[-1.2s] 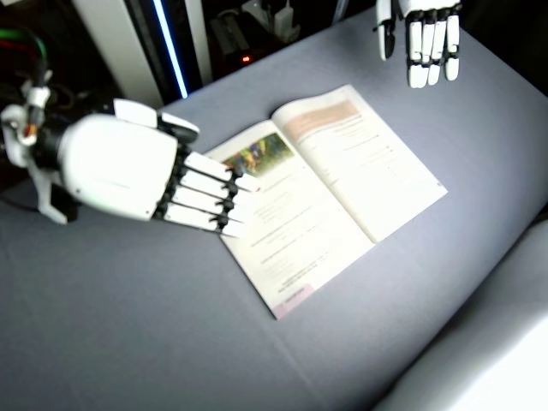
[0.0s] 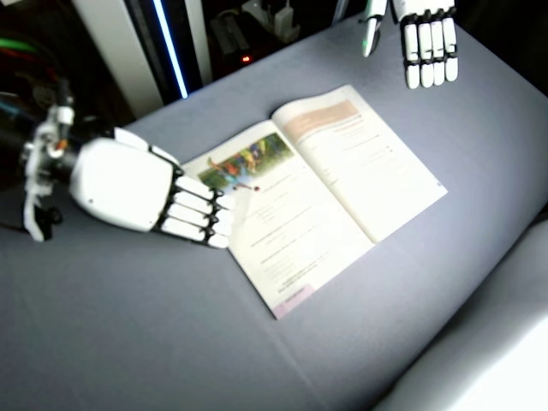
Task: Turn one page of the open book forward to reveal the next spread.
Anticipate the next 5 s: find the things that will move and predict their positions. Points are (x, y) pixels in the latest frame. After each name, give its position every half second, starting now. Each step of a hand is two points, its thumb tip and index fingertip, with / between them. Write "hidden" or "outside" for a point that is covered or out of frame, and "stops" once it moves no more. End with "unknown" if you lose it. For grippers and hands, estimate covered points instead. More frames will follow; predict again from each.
printed book page: (275, 212) (275, 212) (279, 209) (294, 196) (315, 181) (336, 168) (355, 166) (365, 169) (364, 168) (361, 165) (359, 163)
left robot hand: (182, 170)/(235, 203) (186, 172)/(237, 206) (196, 171)/(246, 206) (219, 161)/(270, 193) (250, 147)/(300, 173) (277, 127)/(326, 147) (302, 115)/(345, 131) (325, 99)/(355, 111) (339, 67)/(365, 75) (346, 29)/(377, 35) (351, 7)/(384, 10)
right robot hand: (366, 56)/(413, 87) (366, 56)/(413, 87) (366, 56)/(412, 88) (366, 57)/(413, 89) (369, 58)/(416, 89) (373, 57)/(424, 87) (377, 54)/(433, 83) (386, 51)/(444, 78) (397, 47)/(457, 73) (408, 42)/(468, 67) (414, 39)/(475, 63)

